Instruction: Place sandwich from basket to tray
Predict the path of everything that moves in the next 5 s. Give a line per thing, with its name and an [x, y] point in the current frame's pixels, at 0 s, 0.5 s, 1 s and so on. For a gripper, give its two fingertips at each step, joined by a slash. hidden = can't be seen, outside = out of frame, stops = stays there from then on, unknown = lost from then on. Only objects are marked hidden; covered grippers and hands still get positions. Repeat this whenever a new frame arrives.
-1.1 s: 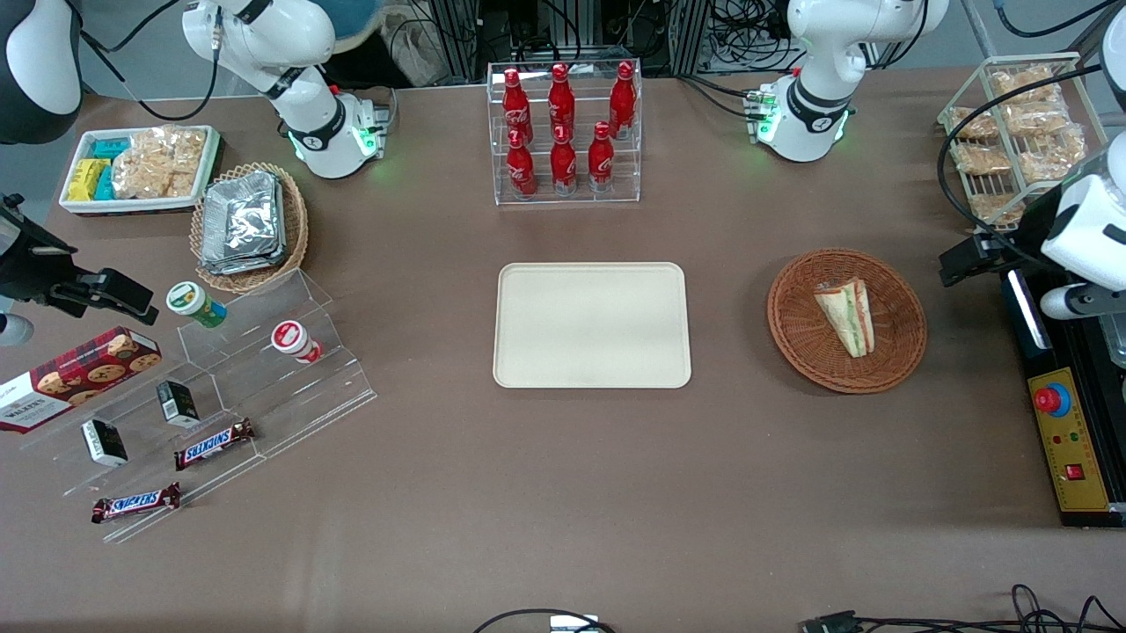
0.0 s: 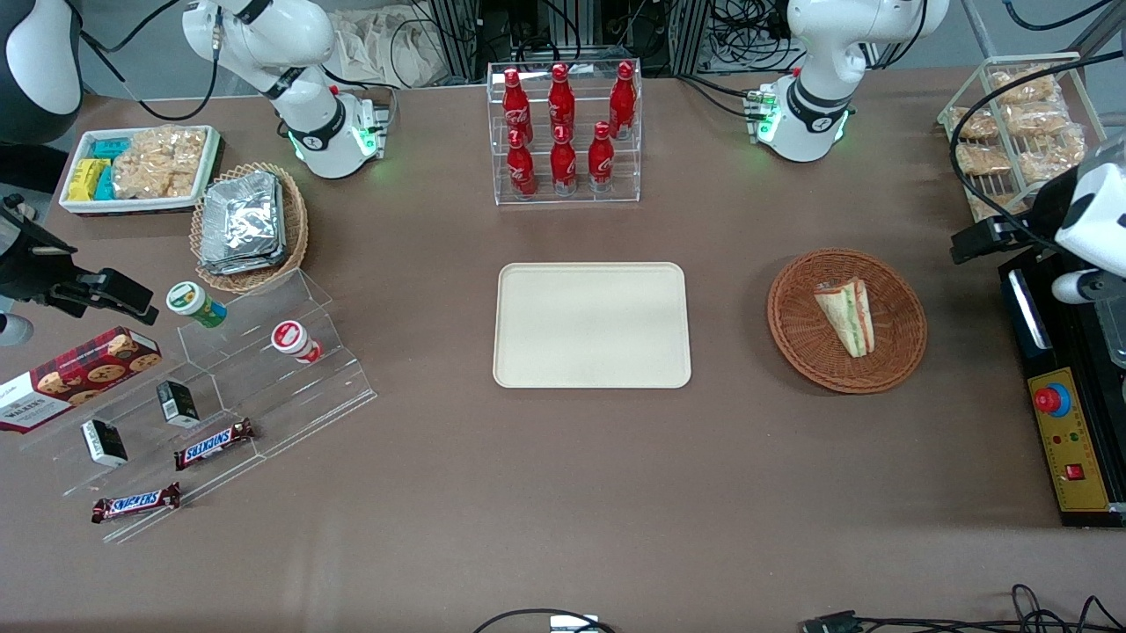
triangular sandwich: [848, 315] [848, 315] [848, 315] [848, 315] [848, 315] [849, 314] [865, 286] [836, 259] [730, 271] [674, 297] [662, 324]
gripper: [955, 257]/[1028, 243] [913, 265]/[977, 253] [857, 280]/[908, 267] [829, 299]/[873, 287] [826, 304]/[860, 294] [838, 302]/[848, 299] [861, 265]/[874, 262] [835, 225]/[847, 224] [702, 218]/[713, 219] [670, 256]/[681, 257] [655, 302]/[664, 302]

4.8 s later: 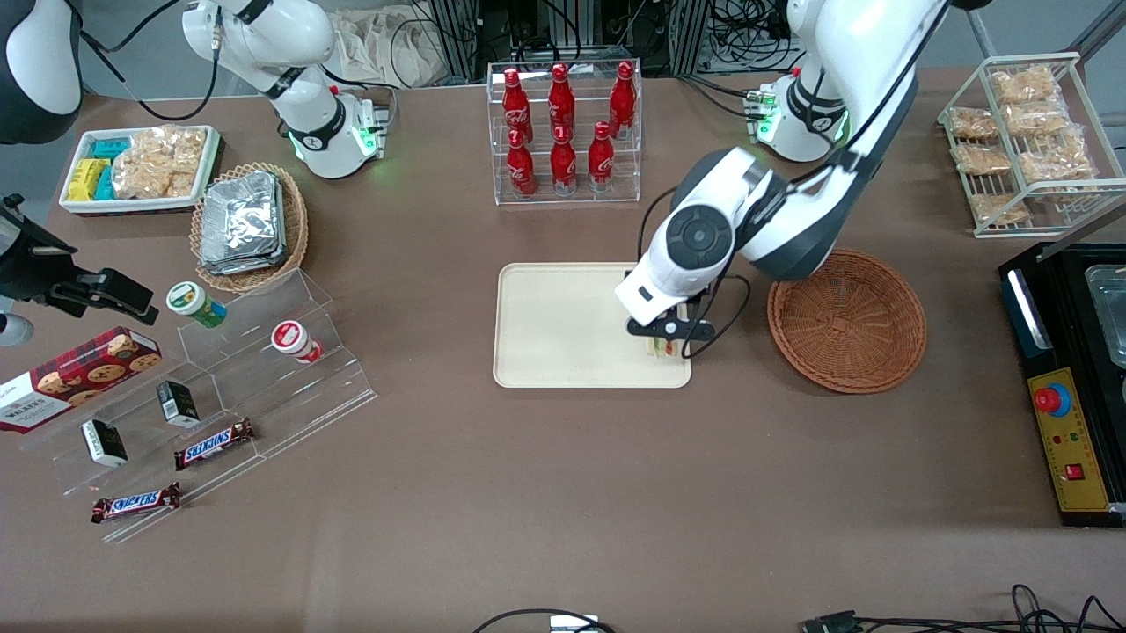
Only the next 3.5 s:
triangular sandwich: [665, 324] [656, 324] [647, 325] stops
gripper: [656, 291]/[665, 291] [643, 307]/[652, 307] [639, 309]/[648, 309] [630, 309]/[668, 310] [651, 305]/[702, 302] [771, 277]/[837, 273] [890, 245]/[964, 242] [929, 238]/[1005, 234]

